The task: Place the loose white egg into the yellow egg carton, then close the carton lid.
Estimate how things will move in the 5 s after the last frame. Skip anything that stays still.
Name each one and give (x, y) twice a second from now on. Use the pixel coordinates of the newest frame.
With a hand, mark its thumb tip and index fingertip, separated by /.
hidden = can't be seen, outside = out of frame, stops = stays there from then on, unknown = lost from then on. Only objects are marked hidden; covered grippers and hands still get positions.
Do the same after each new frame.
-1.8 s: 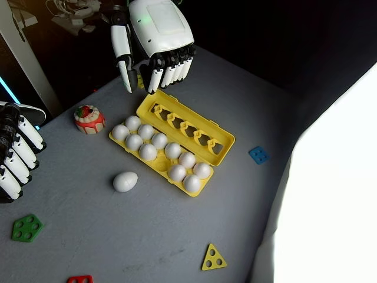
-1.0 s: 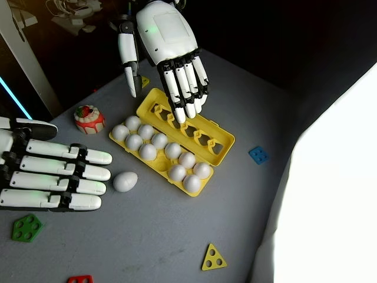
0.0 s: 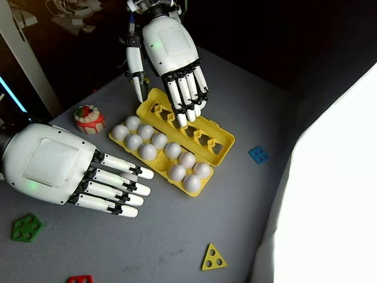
white egg: (125, 182) (125, 182) (125, 182) (125, 182) (125, 181) (125, 181) (126, 179) (147, 159) (156, 148) (161, 154) (164, 151)
left robot hand: (94, 153)/(153, 175) (115, 163)/(155, 190) (120, 168)/(155, 195) (120, 167)/(154, 194) (120, 169)/(151, 193) (120, 172)/(147, 193) (120, 170)/(145, 192) (138, 150)/(167, 168) (148, 141)/(176, 159) (154, 147)/(181, 164) (157, 143)/(183, 159)
right robot hand: (143, 102)/(183, 126) (144, 102)/(184, 127) (145, 102)/(185, 127) (145, 102)/(186, 126) (146, 102)/(187, 126) (146, 101)/(188, 126) (147, 101)/(188, 126) (148, 101)/(190, 125) (157, 100)/(199, 123) (160, 100)/(202, 122) (174, 89)/(217, 106)

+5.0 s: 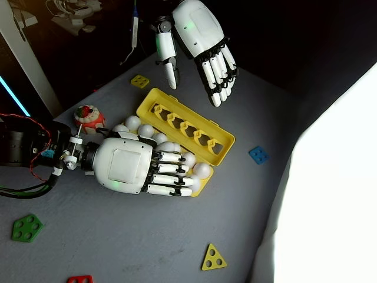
white egg: (164, 151) (166, 152) hidden (162, 162) (162, 162) (162, 162) (162, 162) (162, 162) (162, 162) (161, 163) (159, 165)
left robot hand: (157, 143)/(183, 159) (158, 144)/(184, 160) (162, 127)/(201, 163) (141, 130)/(188, 180) (93, 169)/(137, 225) (65, 184)/(111, 236) (56, 183)/(104, 227) (59, 185)/(107, 229) stops
right robot hand: (174, 89)/(217, 106) (167, 94)/(211, 114) (165, 97)/(209, 119) (174, 102)/(215, 123) (191, 103)/(217, 117) (197, 107)/(214, 116) (196, 112)/(210, 119) (196, 114)/(210, 120) (191, 116)/(206, 120) (190, 117)/(205, 122) (189, 115)/(205, 125)

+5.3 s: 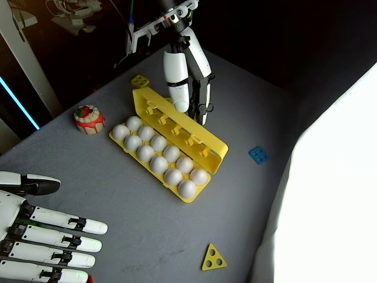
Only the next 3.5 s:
yellow egg carton: (169, 144) (164, 150) (162, 154) stops
left robot hand: (61, 185)/(108, 228) (61, 185)/(108, 228) (61, 187)/(108, 228) (60, 188)/(108, 228) (60, 188)/(106, 229) (62, 187)/(91, 228) (64, 186)/(70, 227) (65, 186)/(57, 224)
right robot hand: (183, 112)/(201, 125) (146, 110)/(170, 127) (109, 116)/(140, 135) (86, 121)/(119, 142) (88, 123)/(122, 145) (134, 120)/(161, 139) (163, 115)/(182, 112) (151, 111)/(170, 90)

